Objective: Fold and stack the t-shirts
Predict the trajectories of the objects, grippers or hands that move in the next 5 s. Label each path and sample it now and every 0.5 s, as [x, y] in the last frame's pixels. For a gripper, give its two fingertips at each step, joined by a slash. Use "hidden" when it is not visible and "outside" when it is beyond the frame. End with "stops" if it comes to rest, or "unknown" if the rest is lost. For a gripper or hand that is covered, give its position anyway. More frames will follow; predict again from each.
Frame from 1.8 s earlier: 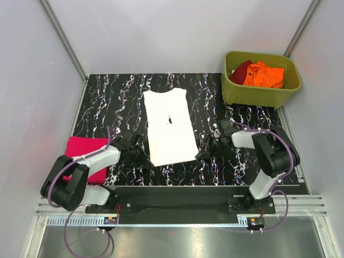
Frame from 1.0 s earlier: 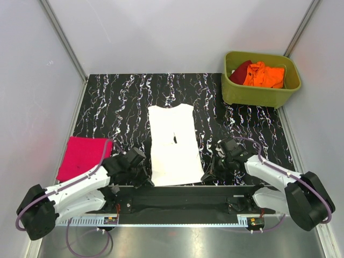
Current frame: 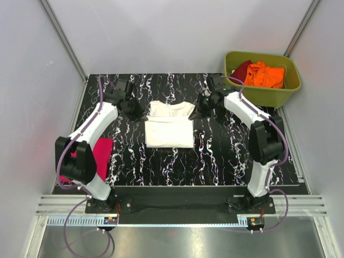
white t-shirt: [170, 125] [169, 118] [169, 115] [169, 114] [171, 110] [172, 106] [173, 104] [173, 104] [171, 118] [167, 138] [155, 160]
robot's left gripper: [147, 119]/[147, 119] [149, 107]/[149, 107] [150, 96]/[150, 96] [150, 97]/[150, 97] [155, 89]/[155, 89] [159, 84]/[159, 84] [149, 84]/[155, 80] [173, 93]/[178, 92] [174, 112]/[178, 111] [161, 153]/[164, 154] [152, 141]/[163, 142]
robot's right gripper: [190, 118]/[190, 118] [188, 110]/[188, 110] [189, 105]/[189, 105] [190, 109]/[190, 109] [191, 100]/[191, 100] [193, 95]/[193, 95] [191, 86]/[198, 91] [195, 85]/[204, 91] [202, 95]/[211, 101] [200, 111]/[210, 117] [182, 130]/[190, 134]

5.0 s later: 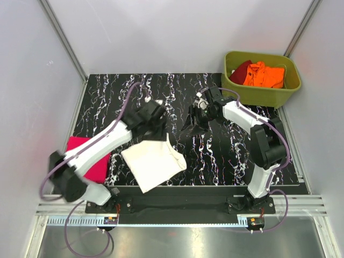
robot's left gripper: [154, 139]/[165, 139] [162, 143]/[172, 141] [164, 148]/[174, 146] [166, 149]/[171, 148] [166, 148]/[169, 148] [166, 147]/[166, 147] [163, 142]/[163, 142] [162, 139]/[162, 139] [164, 135]/[164, 135] [163, 138]/[163, 138] [164, 136]/[168, 136]
robot's right gripper: [182, 131]/[190, 135] [186, 143]/[195, 147] [187, 146]/[195, 150] [185, 145]/[189, 149] [184, 143]/[188, 147] [183, 148]/[183, 148] [169, 150]/[169, 150] [165, 153]/[165, 153] [165, 153]/[165, 153] [167, 151]/[167, 151] [180, 139]/[180, 139]

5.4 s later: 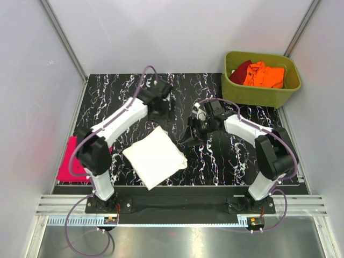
white t-shirt: [155, 158] [155, 158] [155, 158] [156, 158] [156, 159] [161, 159] [163, 153] [172, 142] stops
robot's left gripper: [157, 122]/[171, 123] [154, 126]/[164, 127] [157, 128]/[163, 129] [161, 127]/[162, 127] [161, 129]/[161, 129] [155, 124]/[164, 124] [143, 133]/[150, 133] [151, 138]/[156, 137] [165, 129]/[166, 128] [160, 126]/[161, 125] [172, 135]/[173, 134]
robot's right gripper: [180, 143]/[187, 146] [181, 153]/[187, 156] [182, 160]/[187, 162] [183, 161]/[184, 162] [187, 164]/[187, 164] [190, 169]/[190, 169] [193, 155]/[193, 155] [190, 118]/[199, 119] [181, 133]/[182, 134] [190, 140]/[191, 141] [185, 120]/[186, 122]

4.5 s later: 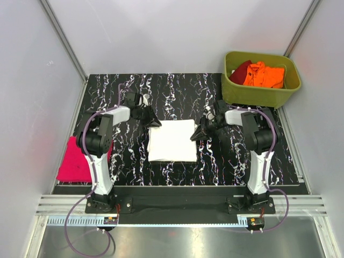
robot's left gripper: [159, 126]/[162, 125] [172, 139]/[173, 138] [169, 156]/[170, 155] [158, 156]/[160, 154] [157, 160]/[158, 159] [147, 153]/[153, 151] [113, 147]/[124, 138] [102, 156]/[110, 143] [103, 162]/[111, 147] [116, 157]/[122, 143] [139, 147]/[147, 132]
robot's right gripper: [190, 139]/[192, 140] [184, 120]/[186, 122] [186, 127]/[188, 129] [173, 138]/[176, 139] [183, 164]/[183, 164] [193, 148]/[201, 149] [163, 163]/[172, 152] [159, 168]/[161, 157] [158, 162]/[158, 155] [162, 158]/[162, 158] [165, 147]/[166, 147]

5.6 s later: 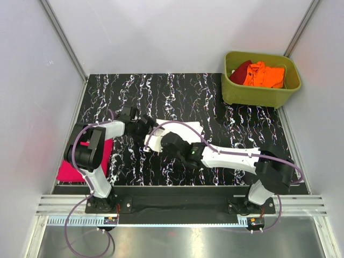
white t-shirt: [176, 139] [177, 139] [176, 139] [166, 143] [146, 143] [123, 137] [105, 130] [102, 118] [93, 129] [92, 132] [92, 139]
robot's left gripper: [156, 144]/[164, 129] [158, 142]/[165, 127] [163, 135]/[166, 129] [156, 125]/[156, 124] [134, 123]/[134, 123] [105, 123]/[105, 122] [89, 112]/[90, 111] [82, 102]/[82, 102] [76, 114]/[76, 114] [69, 125]/[69, 124] [67, 137]/[67, 137]
robot's right gripper: [168, 142]/[168, 142] [170, 141]/[170, 141] [171, 140]/[171, 140] [175, 148]/[187, 134] [183, 152]/[197, 140] [186, 154]/[200, 143] [188, 155]/[201, 143] [189, 156]/[202, 144] stops

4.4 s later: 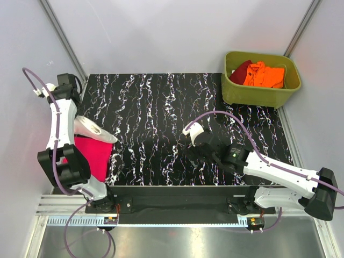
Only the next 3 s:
white t-shirt: [92, 130] [92, 137] [92, 145] [89, 155] [87, 158] stops
robot's left gripper: [71, 118]/[71, 118] [67, 132]/[67, 131] [67, 148]/[67, 148] [63, 171]/[67, 164] [88, 145]/[101, 131] [147, 142]/[161, 137] [145, 152]/[150, 149]
robot's right gripper: [189, 156]/[202, 144] [189, 157]/[202, 146] [189, 157]/[202, 146] [189, 157]/[203, 146] [188, 157]/[203, 146] [198, 157]/[212, 157] [205, 158]/[212, 166]

